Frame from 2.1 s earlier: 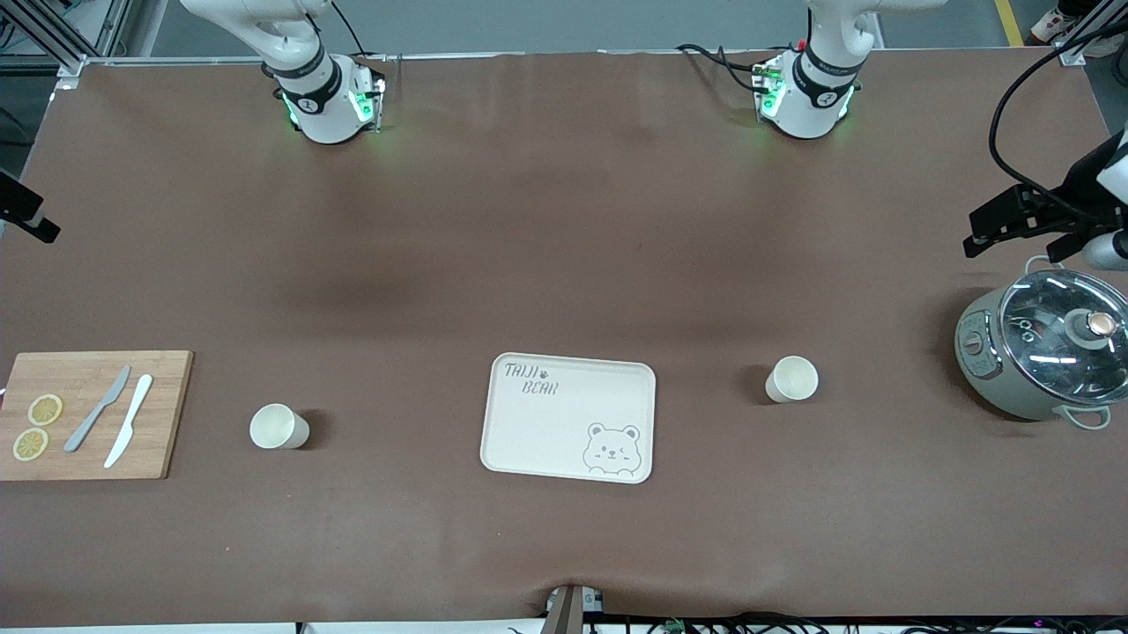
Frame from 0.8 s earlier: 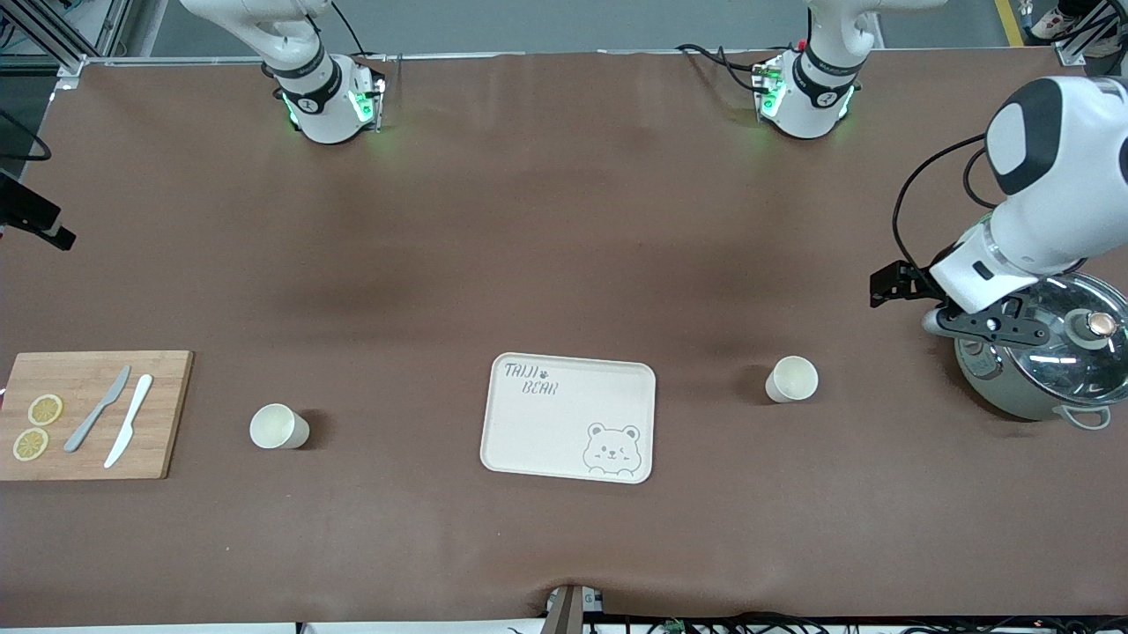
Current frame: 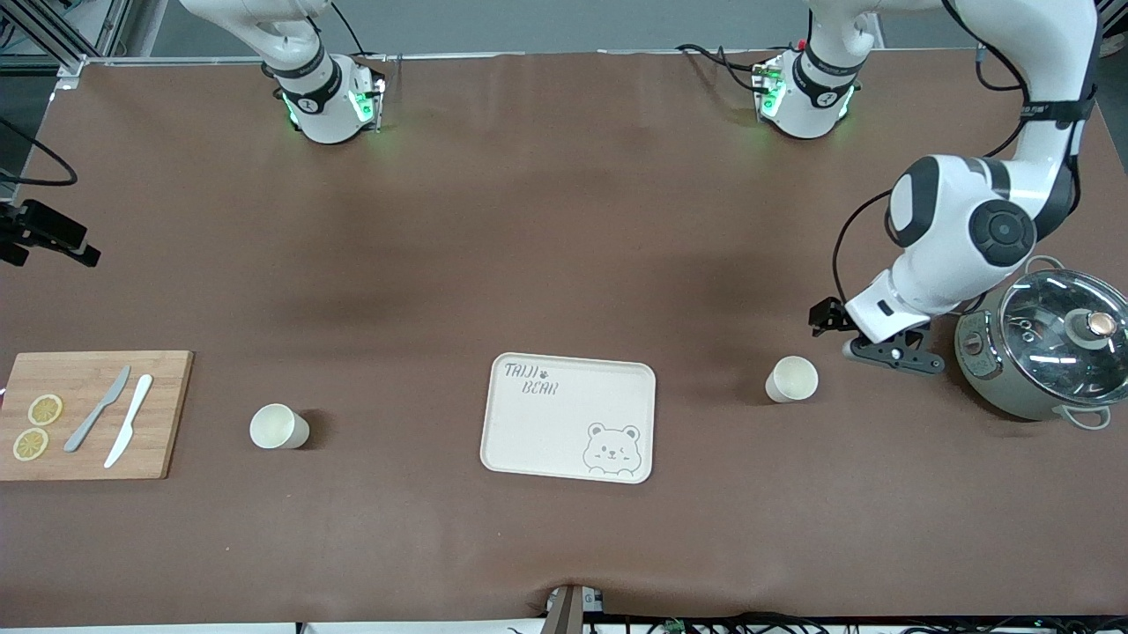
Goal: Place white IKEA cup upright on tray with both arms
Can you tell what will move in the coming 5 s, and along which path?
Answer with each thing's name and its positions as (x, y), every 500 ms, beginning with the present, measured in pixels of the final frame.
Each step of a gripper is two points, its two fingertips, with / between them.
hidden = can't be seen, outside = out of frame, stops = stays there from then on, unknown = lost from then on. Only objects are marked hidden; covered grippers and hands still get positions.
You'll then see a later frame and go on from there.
white cup: (791, 379) (791, 379) (791, 379) (791, 379) (791, 379) (791, 379) (783, 383) (775, 388) (742, 388) (696, 385) (662, 385)
robot's left gripper: (816, 333)/(868, 345) (803, 349)/(854, 362) (799, 360)/(849, 372) (797, 370)/(846, 383) (791, 377)/(839, 389) (785, 381)/(832, 391) (790, 388)/(810, 392) (786, 400)/(787, 400) (746, 394)/(748, 394) (712, 396)/(714, 396) (677, 391)/(678, 391)
robot's right gripper: (29, 260)/(96, 261) (89, 333)/(151, 332) (141, 384)/(199, 383) (182, 414)/(236, 413) (208, 424)/(260, 422) (212, 431)/(263, 429) (212, 435)/(262, 434) (222, 436)/(271, 434) (227, 434)/(276, 432) (237, 433)/(283, 431) (259, 434)/(276, 433)

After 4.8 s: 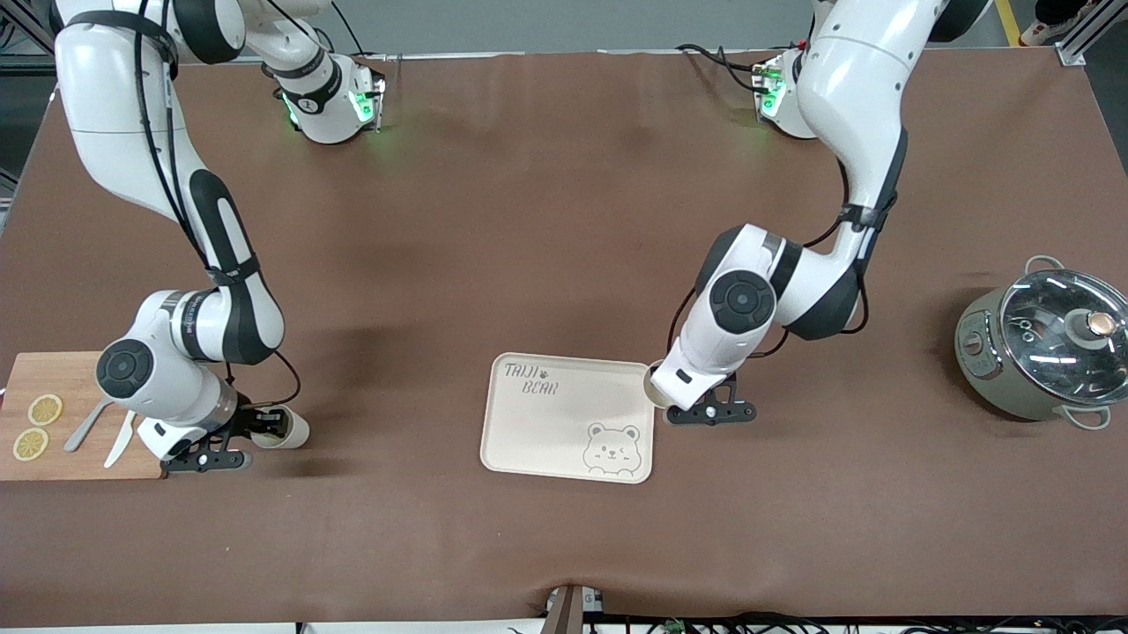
white cup: (279, 426) (282, 429) (298, 427) (349, 418) (426, 414) (502, 409) (522, 412) stops
white cup: (666, 384) (650, 386) (615, 388) (606, 391) stops
robot's left gripper: (679, 390)/(681, 390) (662, 392)/(664, 392) (625, 395)/(627, 394) (618, 400)/(620, 400) (612, 403)/(613, 403) (607, 400)/(609, 400) (608, 399)/(610, 399) (605, 399)/(613, 398) (588, 399)/(627, 390) (595, 401)/(640, 390) (603, 400)/(648, 388)
robot's right gripper: (251, 434)/(282, 432) (268, 435)/(270, 435) (275, 427)/(276, 427) (347, 412)/(349, 412) (478, 388)/(481, 389) (497, 405)/(499, 406) (509, 411)/(511, 412) (509, 415)/(511, 415) (508, 415)/(511, 416) (480, 414)/(512, 425) (397, 351)/(452, 368)

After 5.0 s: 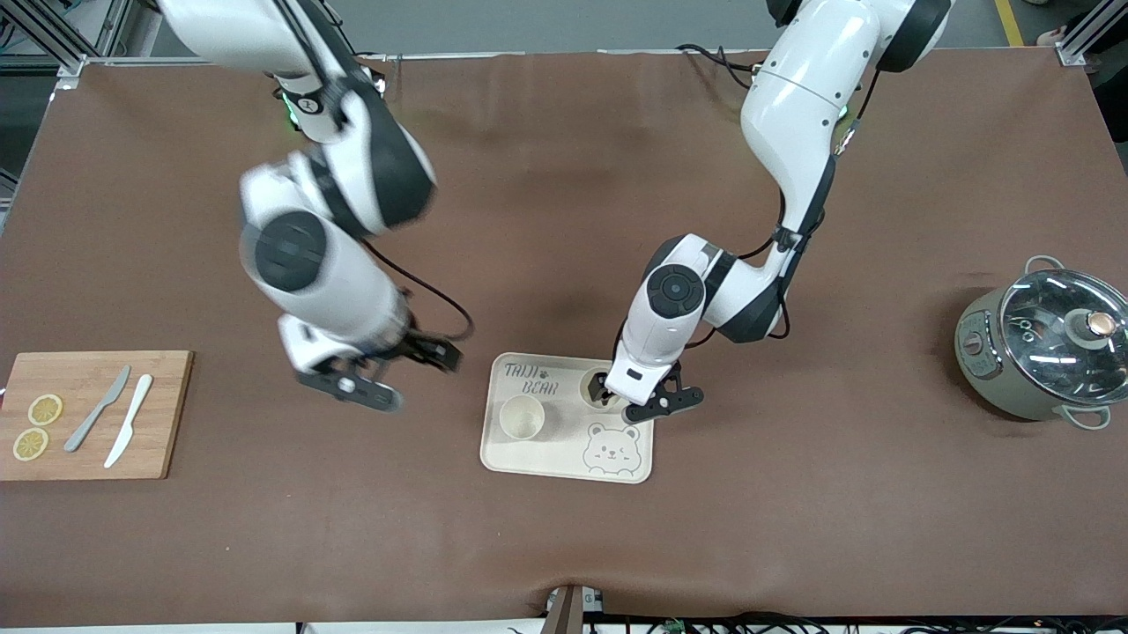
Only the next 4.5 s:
robot's left gripper: (603, 400)/(648, 387) (606, 390)/(653, 377) (622, 400)/(671, 384) (801, 415)/(862, 409) (896, 384)/(963, 381) (913, 303)/(986, 304) (921, 291)/(995, 295) (937, 271)/(1011, 282) stops
robot's right gripper: (386, 344)/(442, 361) (133, 272)/(198, 275) (100, 307)/(160, 308) (75, 268)/(139, 268) (59, 264)/(127, 264) stops

